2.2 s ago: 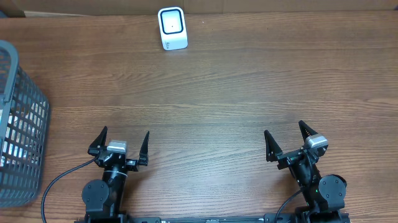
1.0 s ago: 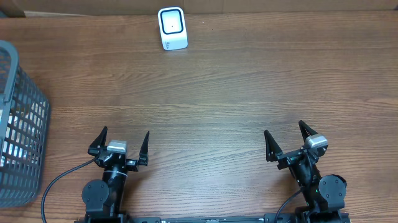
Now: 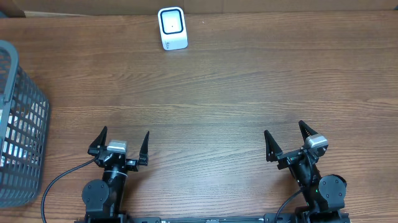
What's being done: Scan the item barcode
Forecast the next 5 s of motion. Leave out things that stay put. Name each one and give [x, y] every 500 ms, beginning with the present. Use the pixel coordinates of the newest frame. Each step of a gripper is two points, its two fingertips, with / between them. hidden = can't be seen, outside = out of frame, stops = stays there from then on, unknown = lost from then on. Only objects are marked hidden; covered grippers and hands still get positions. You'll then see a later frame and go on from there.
robot's left gripper: [107, 128]/[141, 132] [104, 129]/[138, 130] [103, 129]/[136, 129] [96, 119]/[132, 118] [96, 86]/[132, 83] [110, 71]/[141, 71] outside outside [0, 165]/[7, 132] [5, 161]/[11, 130] [11, 155]/[18, 125]

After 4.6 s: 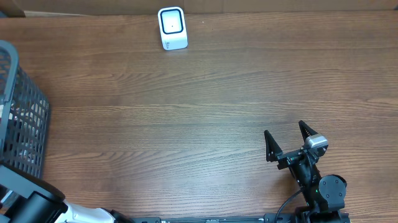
beige and brown snack pouch: [14, 131] [13, 126] [8, 111] [3, 94] [2, 77] [34, 58] [145, 83] [170, 107] [179, 116] stops
robot's left gripper: [9, 158]/[16, 127] [15, 154]/[21, 129] [14, 139]/[14, 138] outside outside [10, 90]/[11, 89] [136, 99]/[137, 98] [158, 118]/[163, 118] [146, 101]/[163, 100] [25, 70]/[49, 57] outside

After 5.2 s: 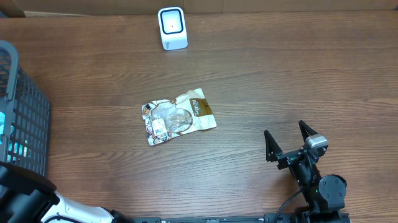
small teal tissue pack: [16, 149] [16, 149] [16, 149] hidden hidden [25, 60] [137, 62] [190, 91] [216, 110] [221, 115] [221, 115]
robot's left gripper: outside [4, 163]/[12, 138] [9, 163]/[17, 141] [17, 154]/[17, 154] outside [15, 56]/[15, 56] [141, 64]/[142, 63] [200, 91]/[200, 91] [207, 110]/[219, 111] [196, 86]/[212, 85] [101, 40]/[123, 31]

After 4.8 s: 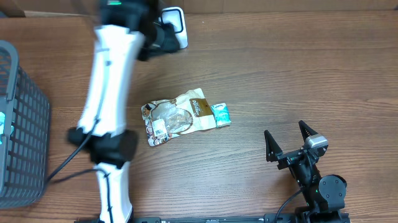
robot's left gripper: [154, 52]/[173, 47] outside/[24, 40] outside outside outside/[0, 118] outside/[7, 122] outside/[7, 127] [2, 135]/[6, 130] [16, 138]/[16, 138] [10, 123]/[10, 123] outside

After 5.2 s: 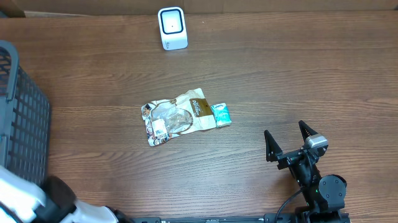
teal wet wipes packet: hidden [63, 67] [175, 127] [192, 149] stops
robot's left gripper: outside [65, 68]/[65, 68] [176, 90]/[176, 90] [198, 103]/[198, 103] [170, 77]/[172, 77] [43, 46]/[68, 34] outside outside outside outside outside

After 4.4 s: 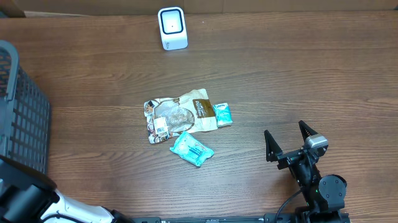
small orange tissue pack: hidden hidden hidden hidden hidden [82, 94] [162, 96] [192, 115] [210, 128] stops
robot's left gripper: outside outside outside outside outside [89, 92]/[89, 92] [165, 95]/[165, 95] [203, 115]/[203, 115] [199, 120]/[212, 117] [167, 68]/[181, 66] [15, 95]/[44, 75]

